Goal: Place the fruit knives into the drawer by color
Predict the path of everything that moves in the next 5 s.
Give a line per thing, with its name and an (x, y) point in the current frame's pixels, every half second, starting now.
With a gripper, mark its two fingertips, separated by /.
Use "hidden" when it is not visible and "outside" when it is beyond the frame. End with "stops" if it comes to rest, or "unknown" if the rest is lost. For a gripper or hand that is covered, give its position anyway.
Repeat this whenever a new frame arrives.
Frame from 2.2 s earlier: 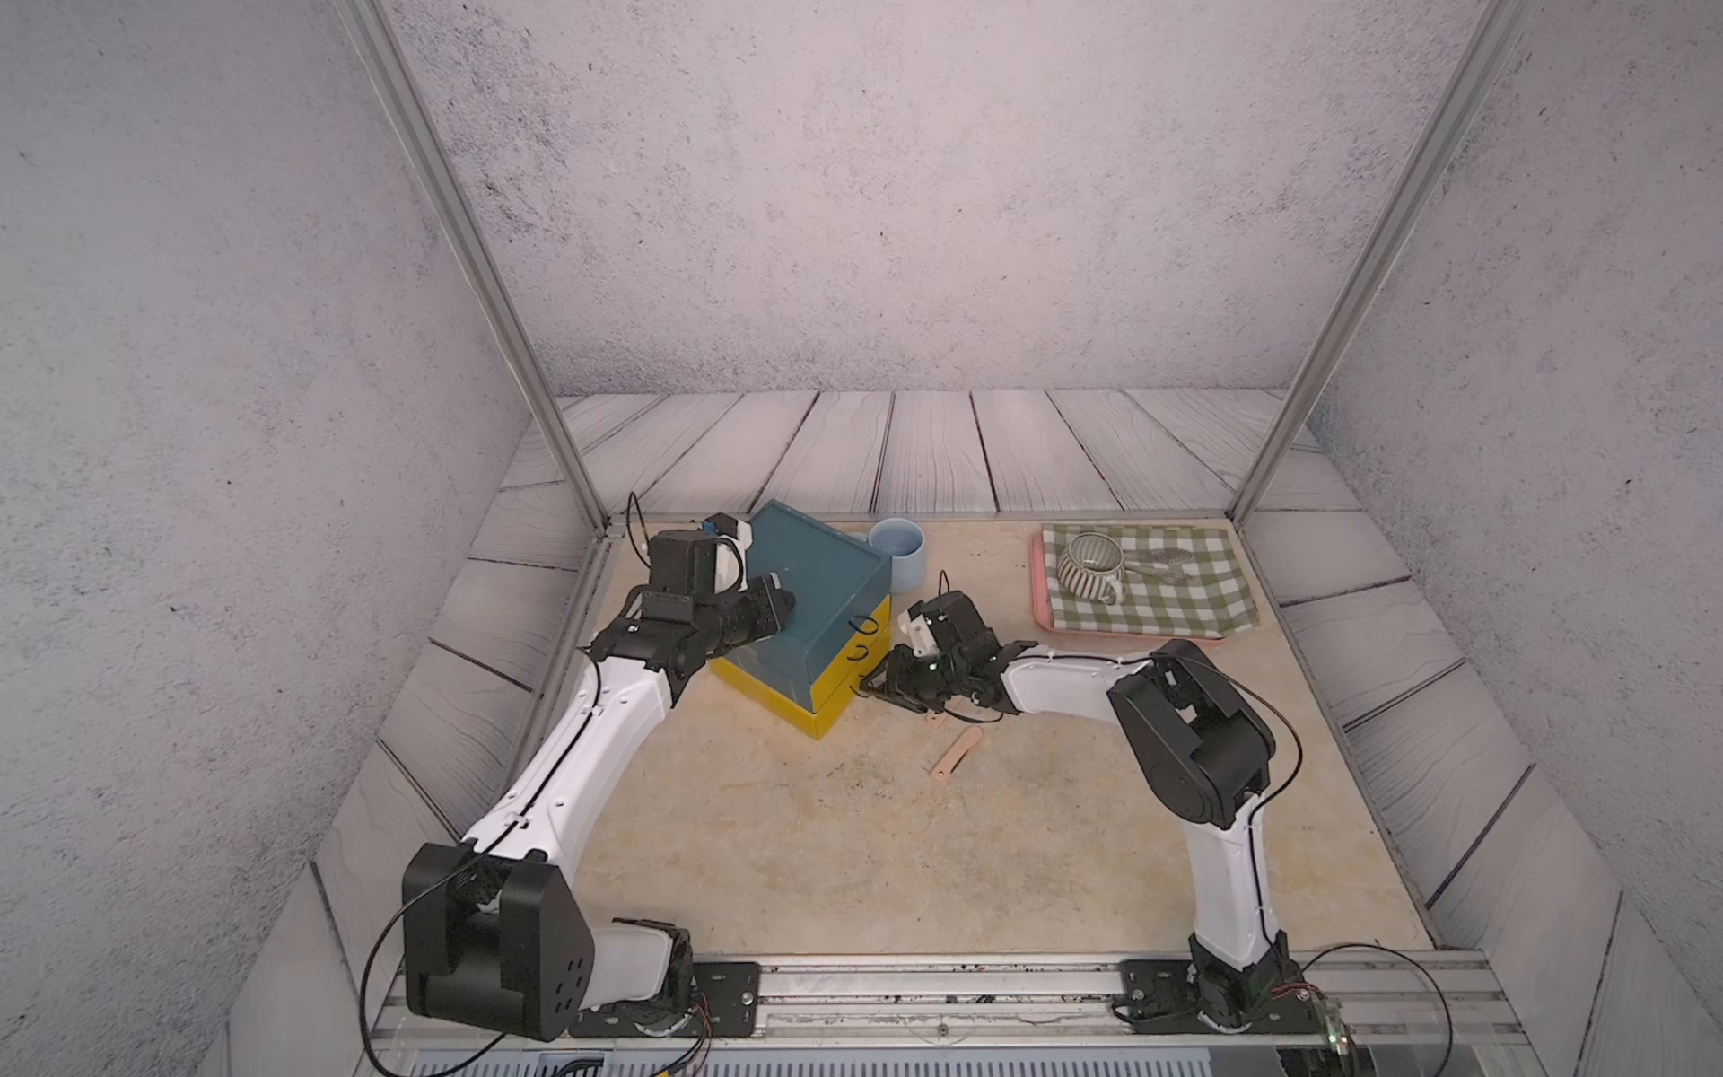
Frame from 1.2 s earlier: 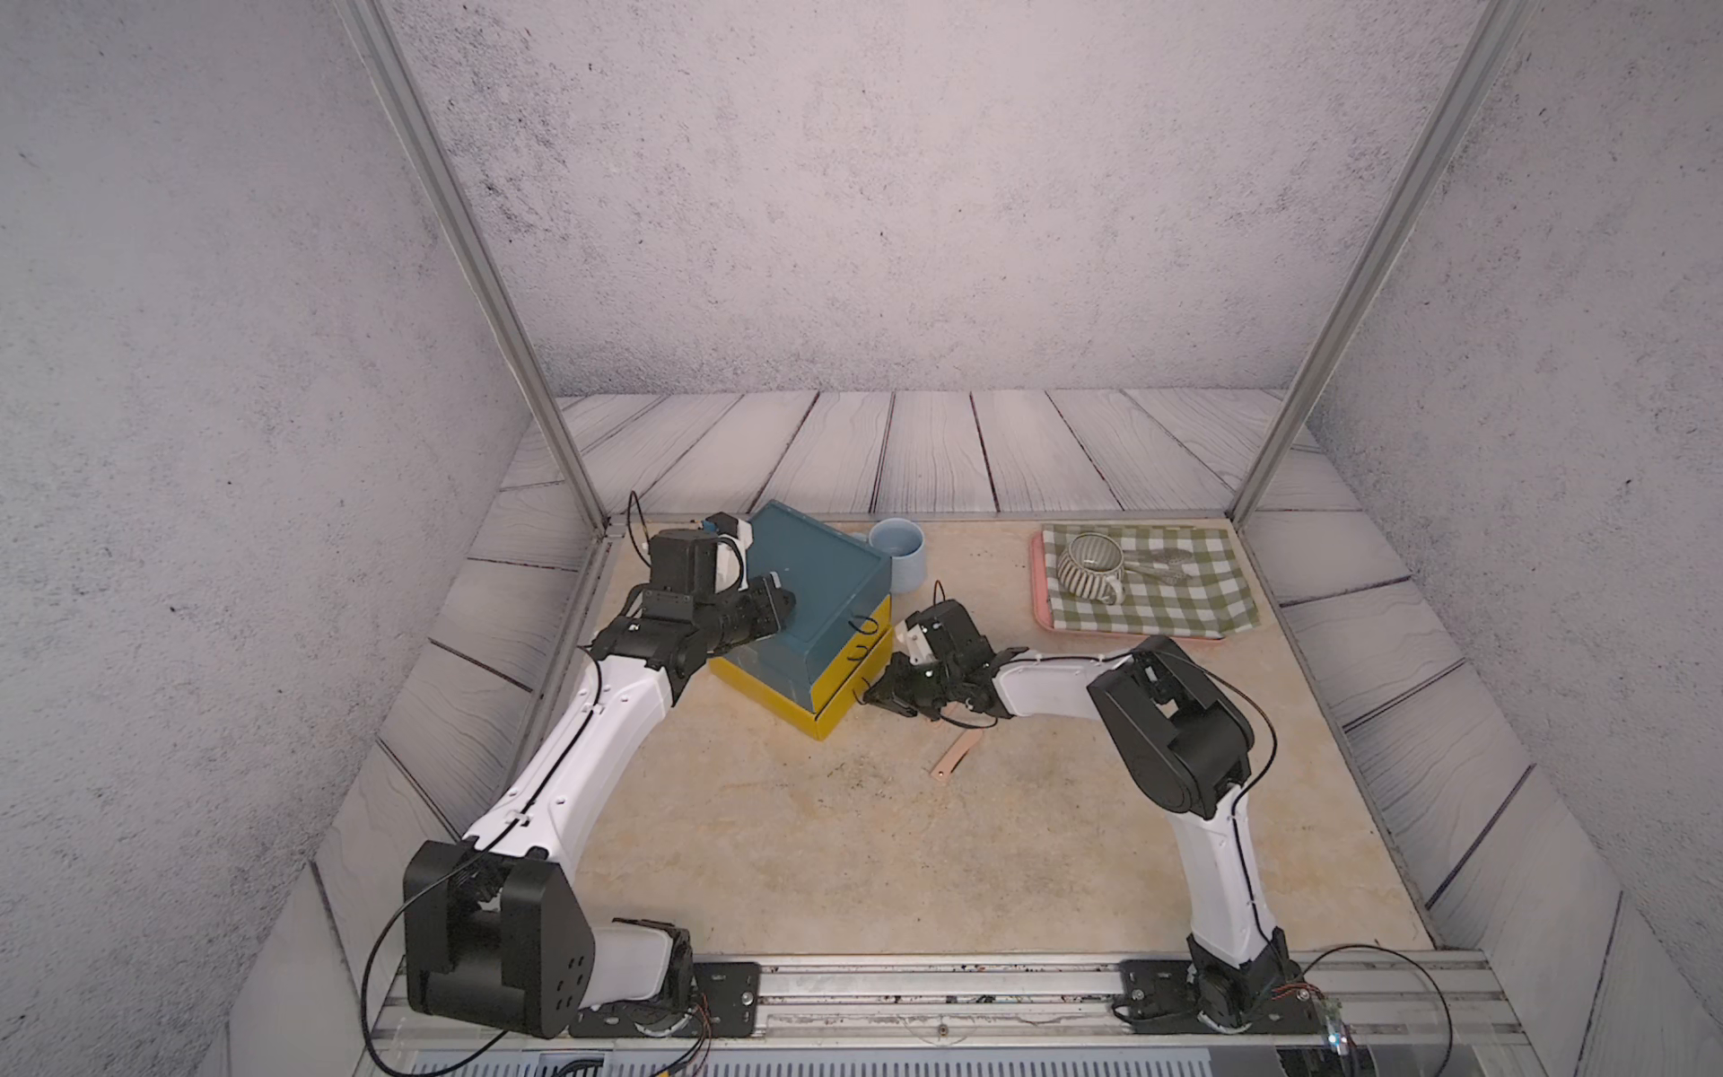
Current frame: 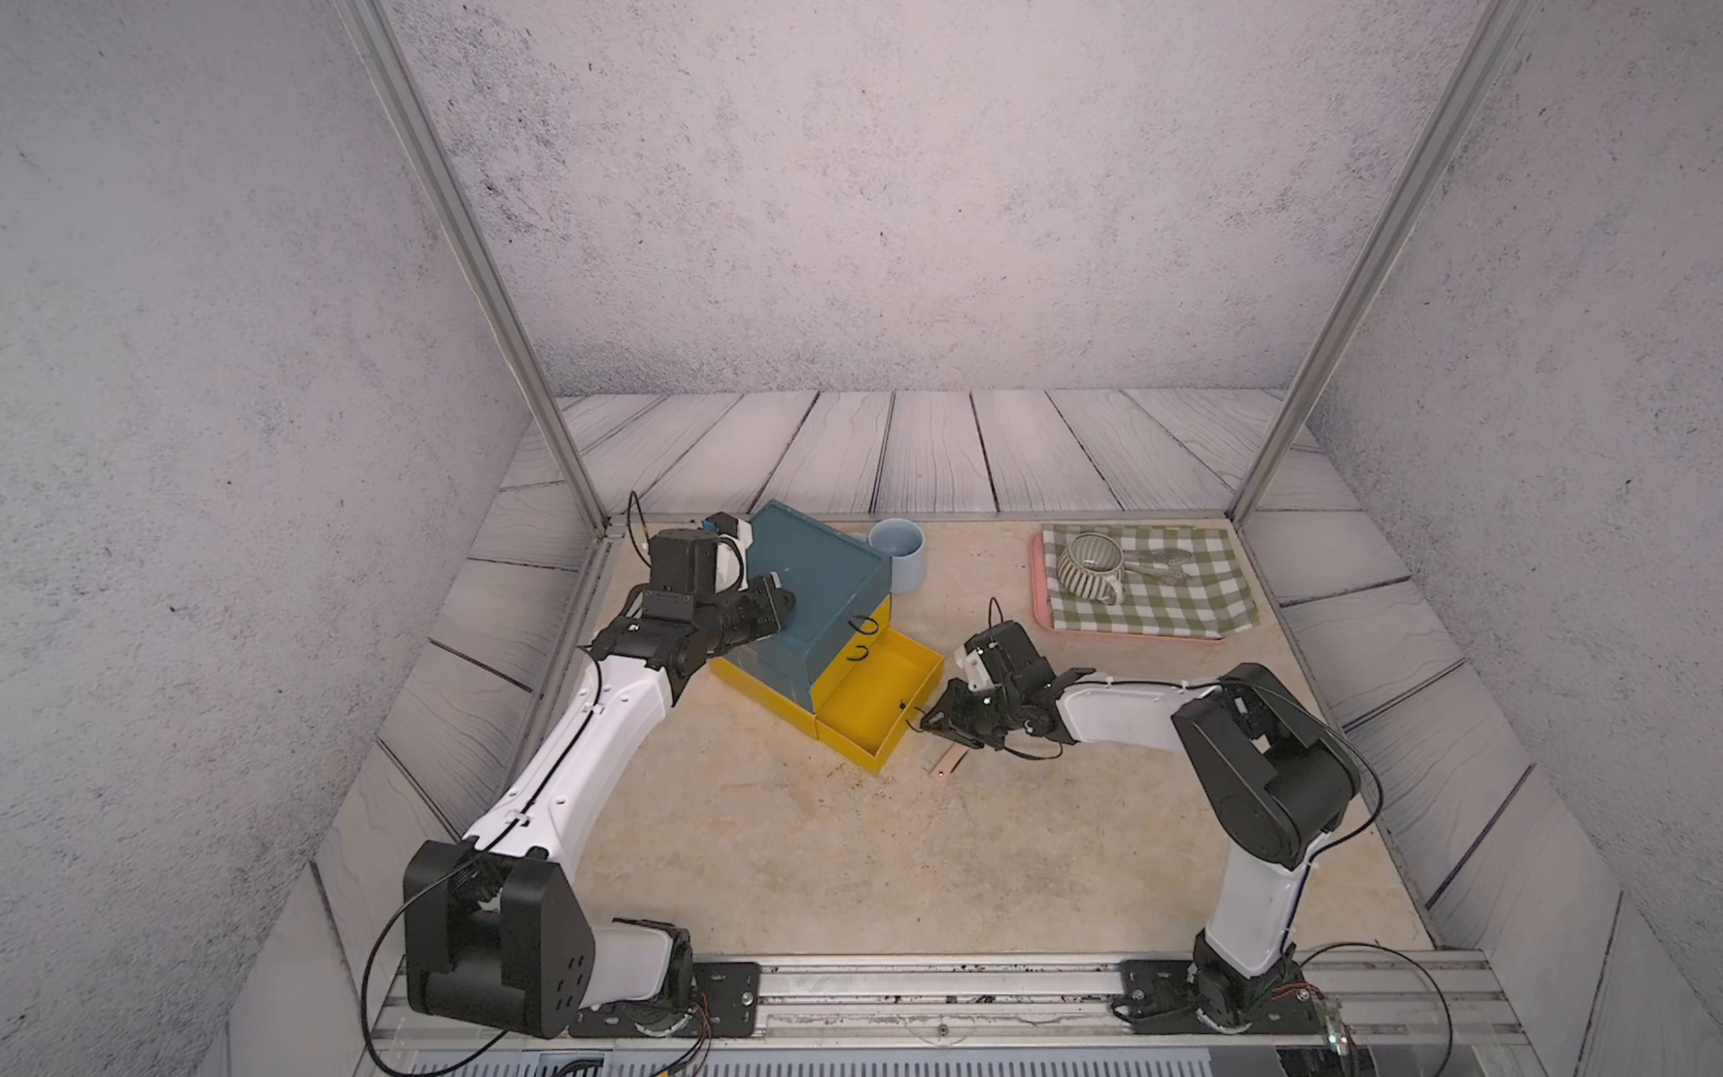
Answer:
pink fruit knife: (956, 751) (956, 751) (956, 751) (956, 751) (956, 751) (965, 754) (978, 755) (988, 752) (976, 721) (948, 665) (904, 677)
right gripper: (918, 724)/(923, 716) (949, 717)/(959, 709) (973, 739)/(992, 748) (945, 749)/(969, 759) (941, 745)/(965, 757) (951, 748)/(973, 757) (967, 751)/(986, 757) (977, 748)/(996, 754) (963, 721)/(981, 724) (931, 673)/(948, 673) (896, 673)/(912, 675)

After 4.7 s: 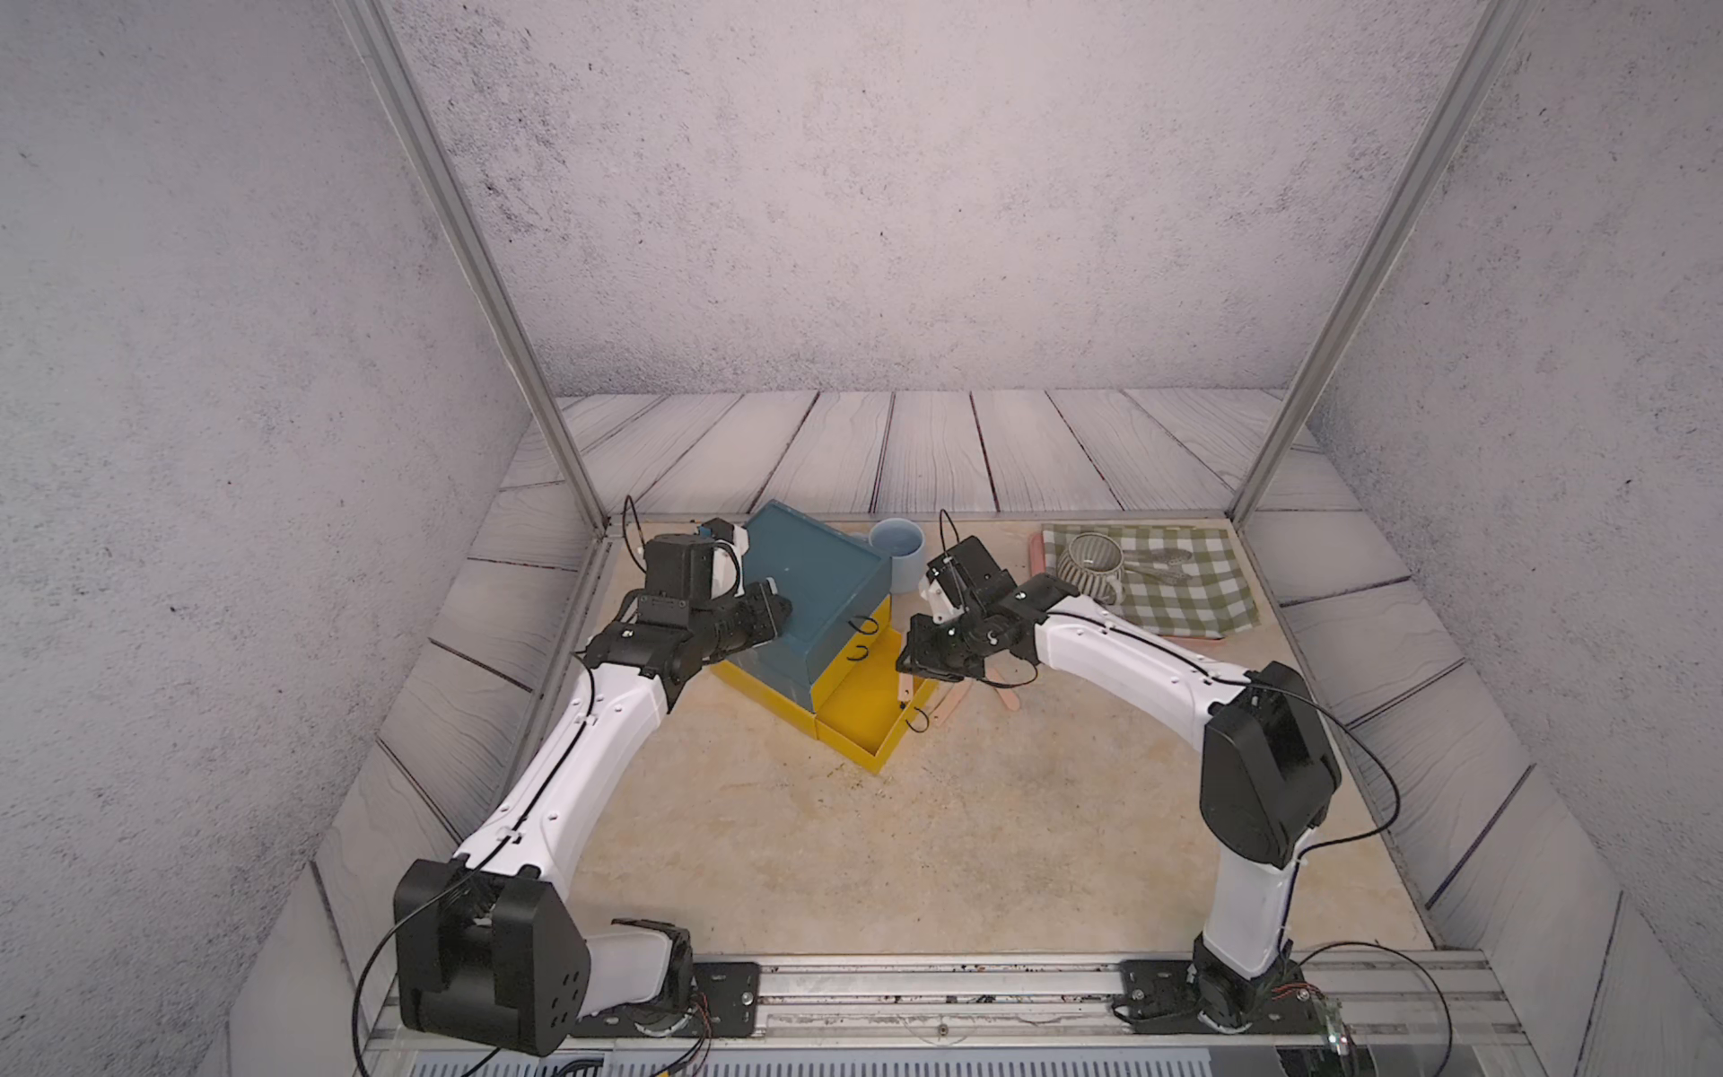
pink fruit knife: (910, 673) (899, 680) (894, 686) (879, 706) stops
right gripper: (902, 668)/(918, 670) (891, 677)/(907, 679) (886, 683)/(902, 686) (881, 684)/(904, 689) (884, 681)/(908, 686) (941, 678)/(963, 675) (999, 676)/(1018, 665) (991, 683)/(1010, 673) (993, 686)/(1011, 679) (999, 695)/(1018, 689) (989, 697)/(1007, 692)

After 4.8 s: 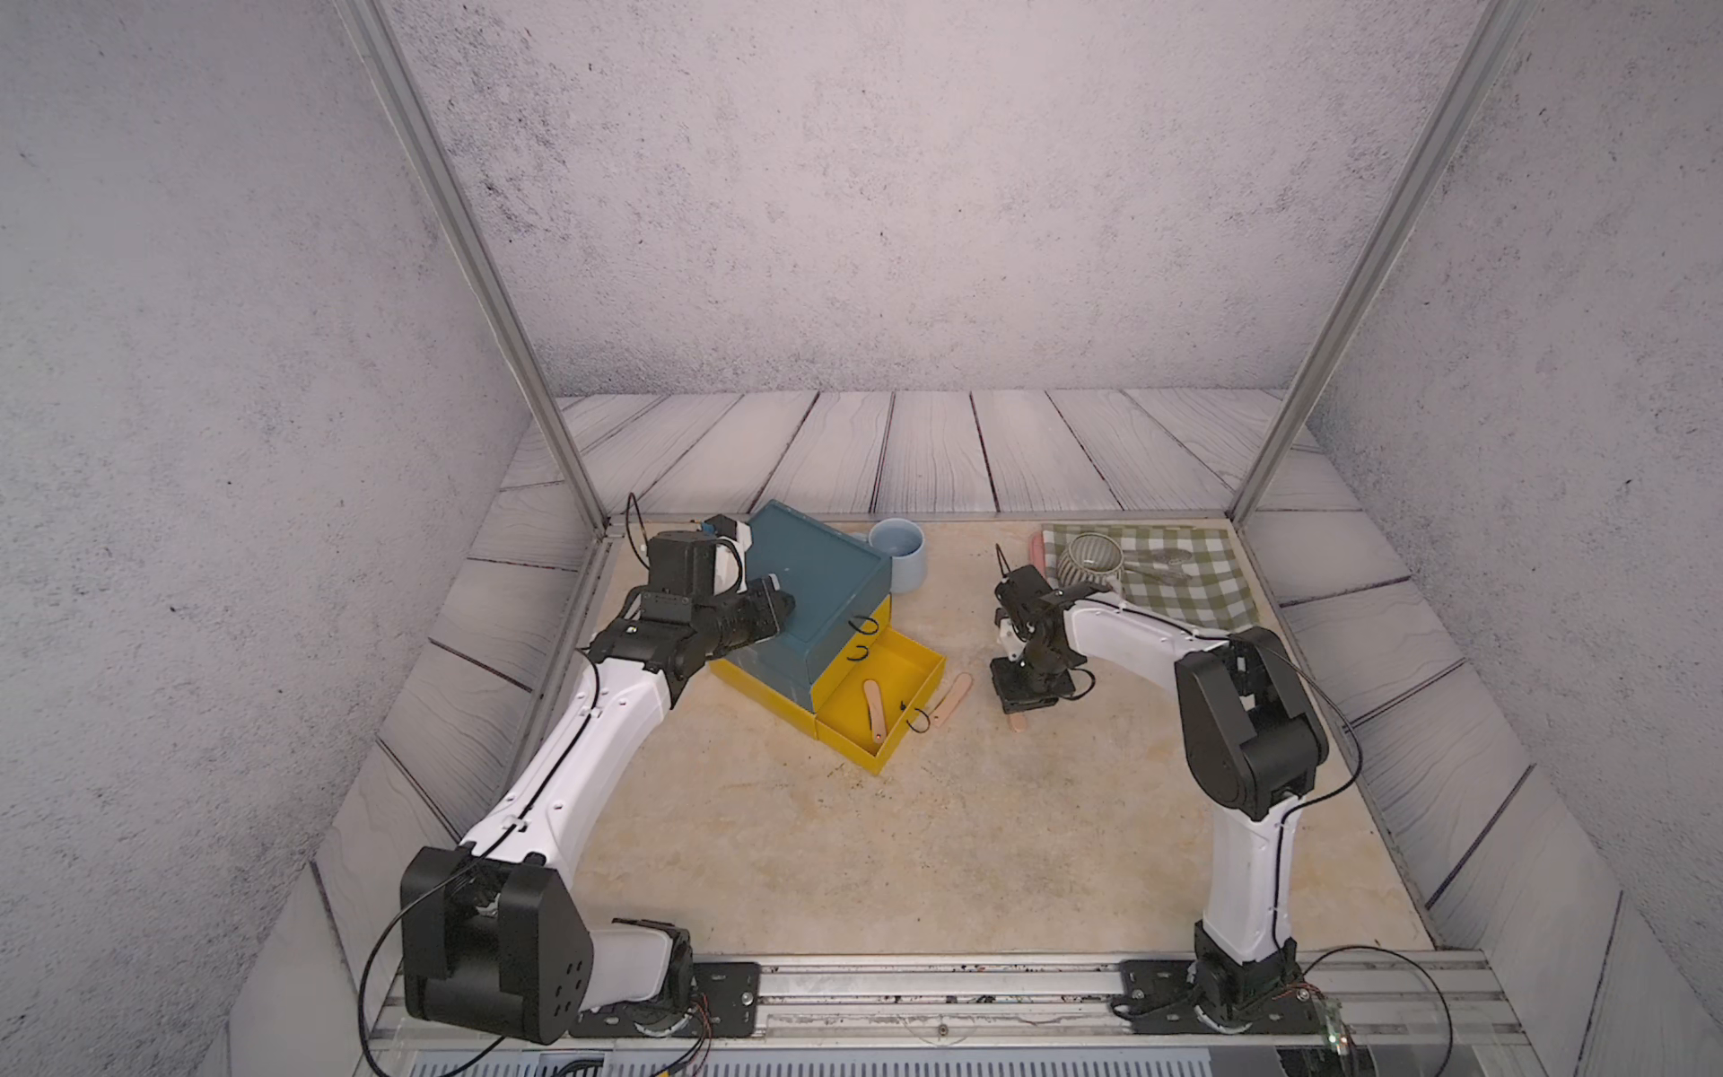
pink fruit knife: (1015, 700) (980, 681) (945, 662) (905, 683) (889, 703) stops
right gripper: (1004, 703)/(1023, 697) (967, 689)/(984, 684) (929, 676)/(945, 670) (898, 673)/(916, 670) (887, 668)/(909, 670) (899, 660)/(919, 662) (939, 671)/(959, 677) (953, 685)/(974, 694) stops

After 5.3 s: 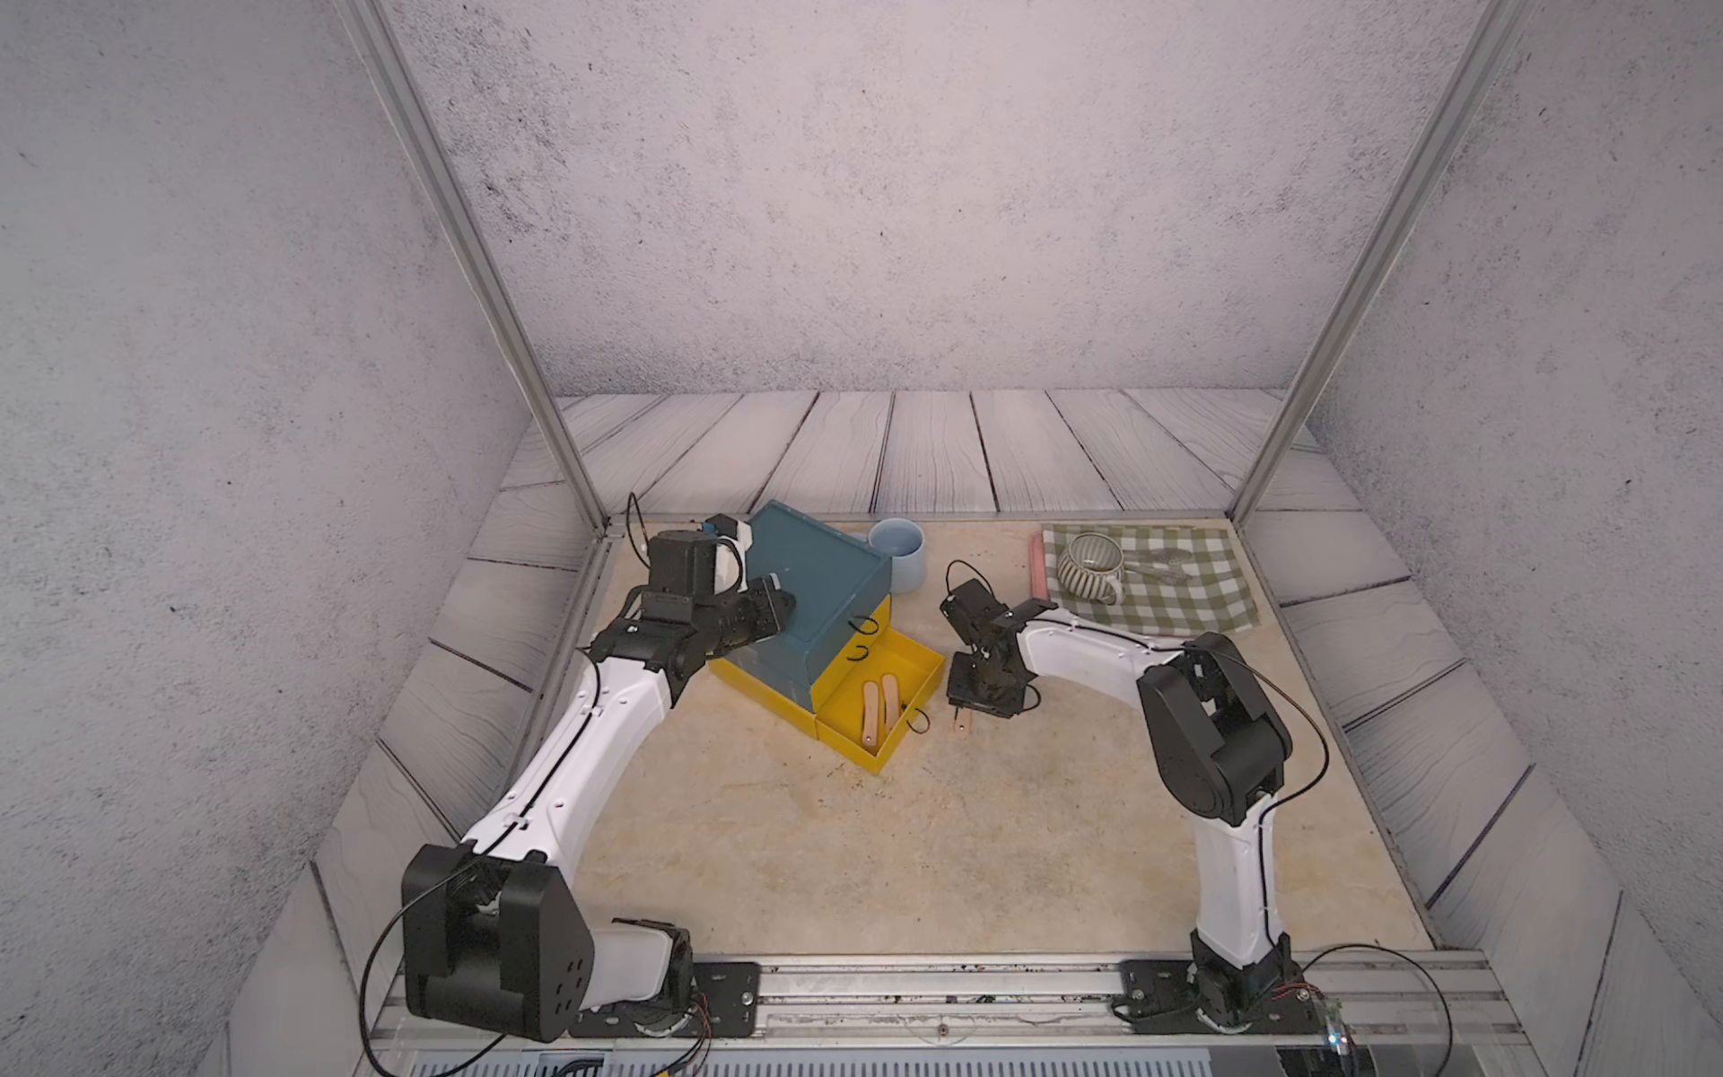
pink fruit knife: (972, 703) (992, 709) (996, 711) (998, 711) (999, 712) (1000, 709) (1002, 703) (950, 681) (905, 682) (891, 687) (886, 692)
right gripper: (961, 697)/(980, 703) (981, 706)/(1000, 709) (985, 708)/(1004, 711) (987, 710)/(1006, 711) (988, 712)/(1007, 712) (989, 709)/(1008, 709) (991, 703)/(1010, 703) (940, 680)/(956, 680) (894, 676)/(910, 676) (883, 676)/(899, 676) (875, 681)/(894, 681)

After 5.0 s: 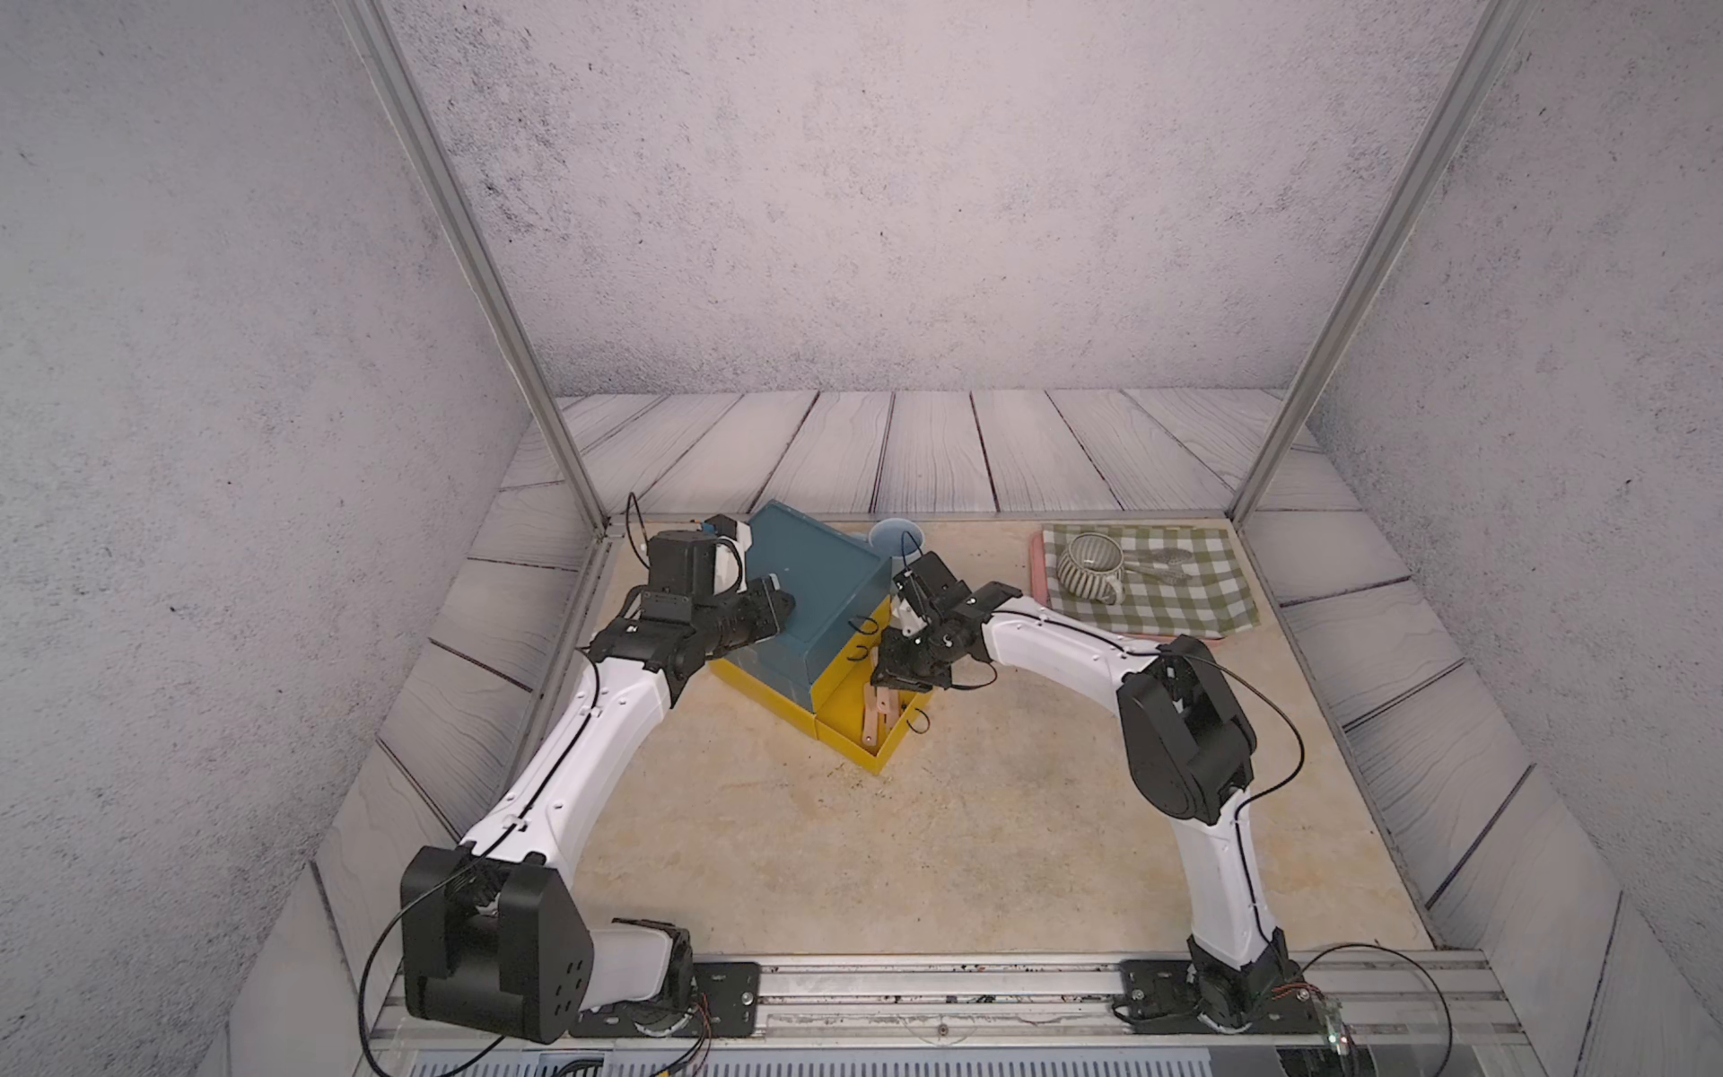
yellow drawer: (872, 697) (872, 697) (872, 697) (872, 697) (872, 697) (867, 695) (837, 676) (824, 669) stops
pink fruit knife: (891, 700) (891, 700) (891, 700) (891, 700) (891, 700) (888, 697) (859, 681) hidden hidden hidden hidden
pink fruit knife: (886, 692) (878, 700) (848, 711) (848, 711) (848, 711) (845, 708) (827, 700) hidden hidden hidden hidden
right gripper: (875, 681)/(894, 681) (870, 692)/(886, 692) (870, 689)/(895, 691) (896, 673)/(913, 673) (939, 711)/(948, 703) (913, 703)/(918, 695) (880, 687)/(886, 679) (865, 682)/(870, 674) (875, 684)/(880, 675) (891, 686)/(896, 678) (907, 689)/(913, 681)

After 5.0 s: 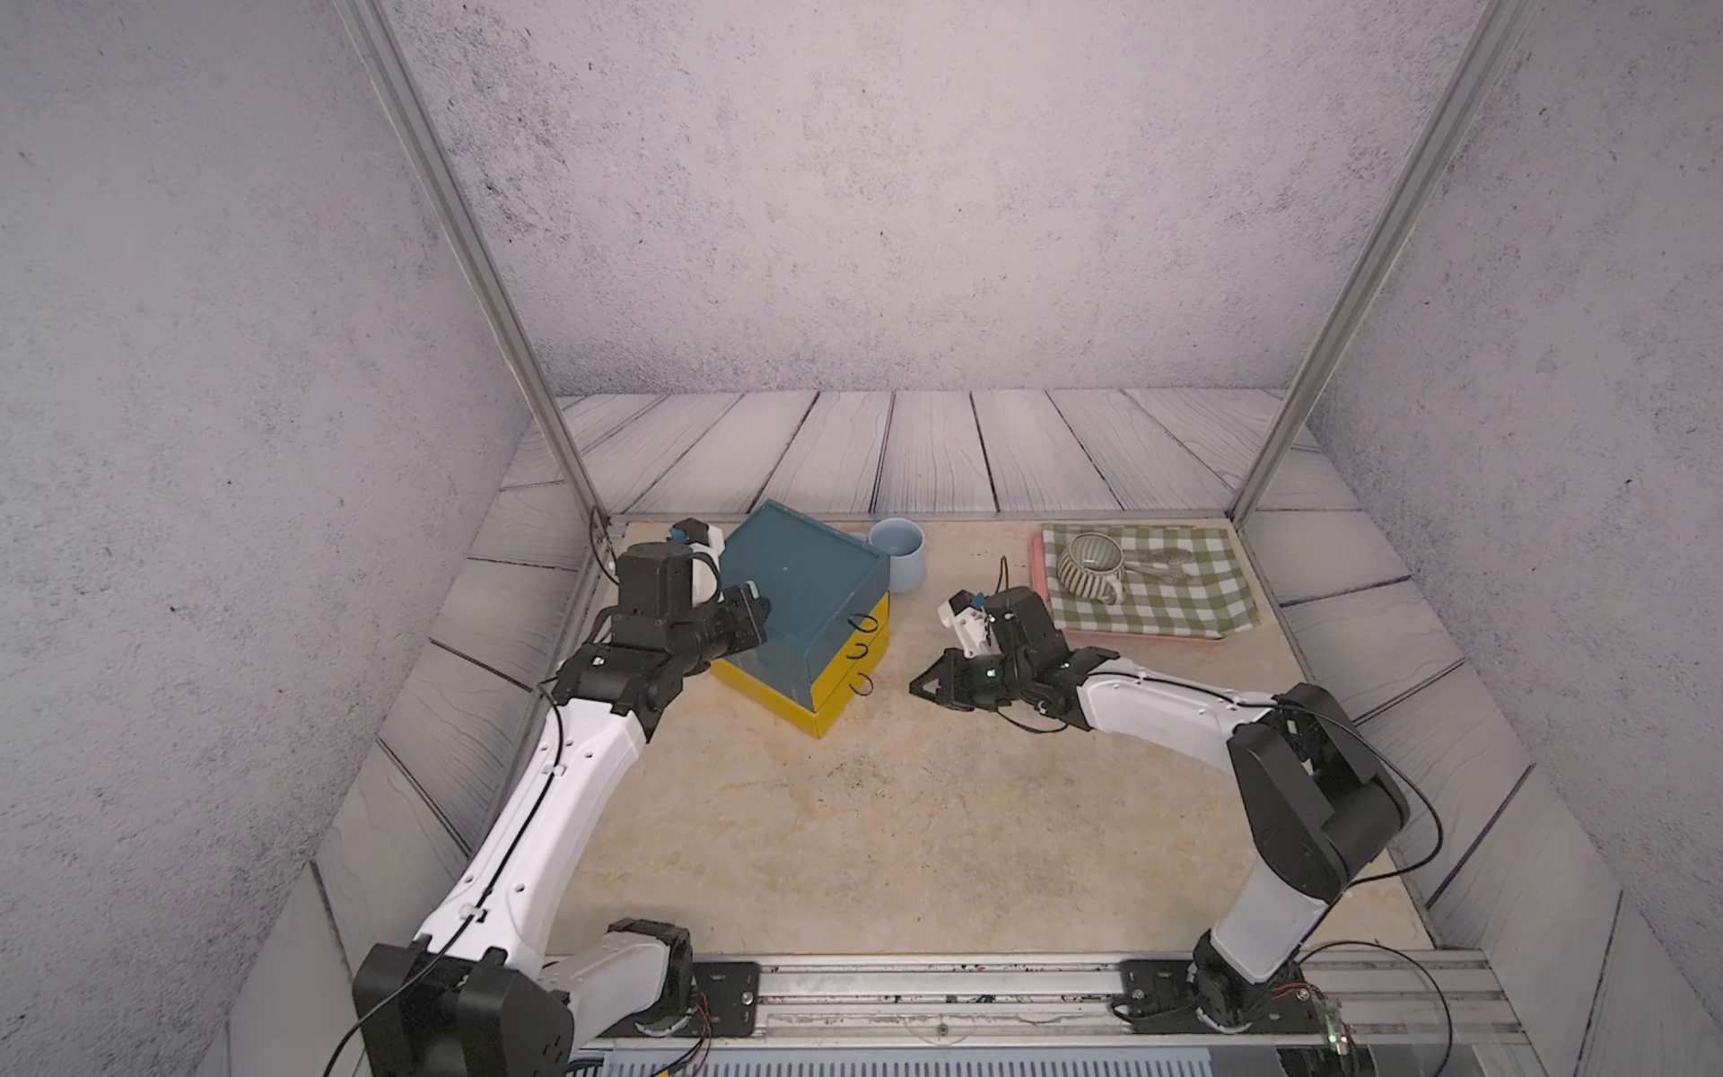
left gripper: (759, 606)/(764, 622) (723, 624)/(738, 642) (673, 673)/(706, 683) (648, 693)/(698, 690) (639, 686)/(702, 678) (638, 674)/(708, 667) stops
right gripper: (907, 689)/(913, 681) (977, 696)/(984, 683) (1051, 730)/(1057, 701) (1102, 747)/(1115, 709) (1125, 748)/(1144, 708) (1132, 738)/(1157, 699) (1136, 724)/(1166, 687) (1133, 709)/(1164, 675) (1130, 695)/(1162, 663) stops

